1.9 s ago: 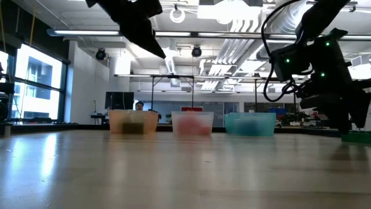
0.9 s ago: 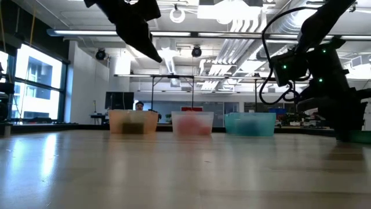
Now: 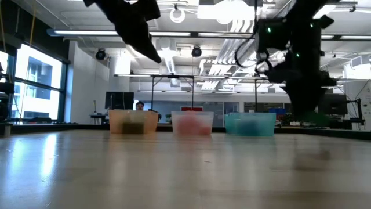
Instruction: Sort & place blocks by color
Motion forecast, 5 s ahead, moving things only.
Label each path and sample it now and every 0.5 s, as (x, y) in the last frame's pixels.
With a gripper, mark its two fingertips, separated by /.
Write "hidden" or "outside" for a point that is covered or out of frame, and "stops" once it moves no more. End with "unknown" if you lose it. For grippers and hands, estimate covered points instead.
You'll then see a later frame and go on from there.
green block: (315, 118) (264, 78) (227, 28) (212, 1) hidden hidden hidden hidden (175, 6) (159, 39) (143, 85)
robot's left gripper: (159, 61)/(159, 60) (161, 58)/(160, 54) (169, 39)/(167, 26) (187, 8)/outside outside outside outside outside outside (157, 43)/(159, 41) (140, 88)/(142, 88)
robot's right gripper: (301, 120)/(307, 120) (257, 78)/(261, 80) (219, 20)/(221, 27) outside outside outside outside outside outside outside outside

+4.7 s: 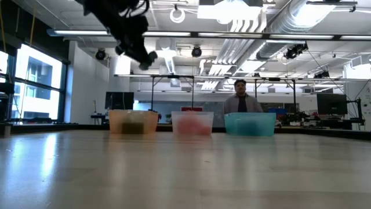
green block: (148, 60) (140, 95) (134, 119) stops
robot's left gripper: (146, 62)/(148, 61) (138, 97)/(141, 97) (137, 92)/(143, 90) (138, 48)/(139, 39) (113, 28)/(107, 14) (101, 37)/(91, 25) (102, 57)/(95, 47) (101, 59)/(101, 52) stops
robot's right gripper: outside outside outside outside (225, 12)/(229, 24) (256, 38)/(258, 50) (270, 54)/(271, 65) (276, 55)/(275, 66) (280, 76)/(279, 83) (286, 56)/(279, 67) (291, 50)/(284, 59)

